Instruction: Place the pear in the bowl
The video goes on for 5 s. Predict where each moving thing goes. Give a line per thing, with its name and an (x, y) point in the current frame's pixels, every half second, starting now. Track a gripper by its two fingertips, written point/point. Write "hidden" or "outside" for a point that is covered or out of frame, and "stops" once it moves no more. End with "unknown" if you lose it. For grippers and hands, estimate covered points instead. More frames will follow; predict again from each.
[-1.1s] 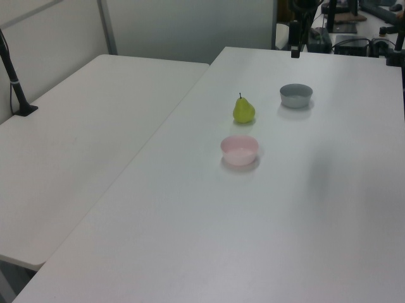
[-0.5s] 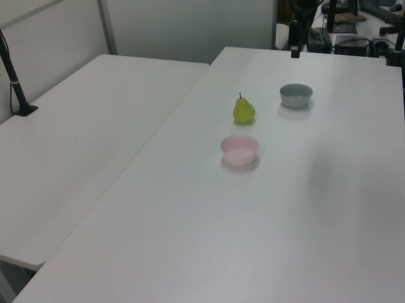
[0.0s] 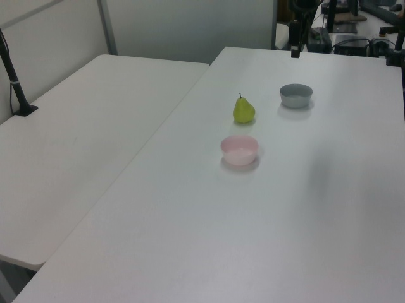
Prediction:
green pear: (244, 111) (244, 111) (244, 111) (244, 111) (244, 111) (244, 111) (243, 111) (242, 106) (240, 93) (237, 93) (239, 116)
gripper: (304, 44)/(295, 57) (296, 41)/(288, 53) (267, 42)/(256, 54) (256, 58)/(245, 70) (255, 89)/(247, 103) (251, 101)/(243, 116) (249, 108)/(242, 122) (249, 108)/(242, 122) (246, 88)/(239, 101) (241, 90)/(233, 103) (247, 114)/(241, 130)

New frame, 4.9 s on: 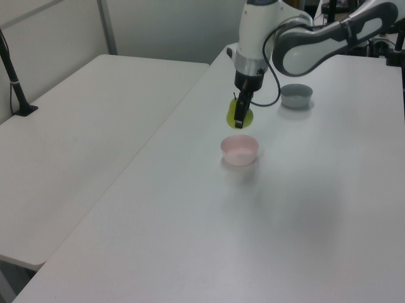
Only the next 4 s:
green pear: (239, 114) (241, 128) (240, 137) (240, 141) (240, 145) stops
gripper: (245, 111)/(239, 127) (249, 124)/(243, 140) (245, 134)/(240, 150) (244, 135)/(238, 151) (244, 133)/(238, 151) (241, 121)/(234, 139) (256, 81)/(247, 98) (292, 40)/(285, 53) (302, 40)/(294, 53)

